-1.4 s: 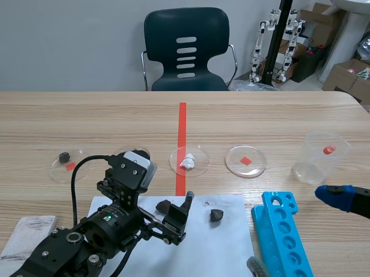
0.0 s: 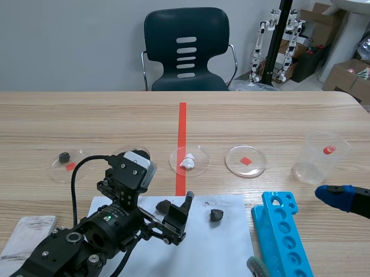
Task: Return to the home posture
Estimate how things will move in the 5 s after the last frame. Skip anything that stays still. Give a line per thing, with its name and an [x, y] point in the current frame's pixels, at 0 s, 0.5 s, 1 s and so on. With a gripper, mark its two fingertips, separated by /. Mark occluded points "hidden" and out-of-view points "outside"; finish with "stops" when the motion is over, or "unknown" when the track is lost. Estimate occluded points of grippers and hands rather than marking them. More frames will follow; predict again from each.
robot's left gripper: [152, 176]/[188, 193] [134, 168]/[175, 193] [82, 182]/[129, 219] [24, 207]/[78, 258] [16, 189]/[76, 251] stops

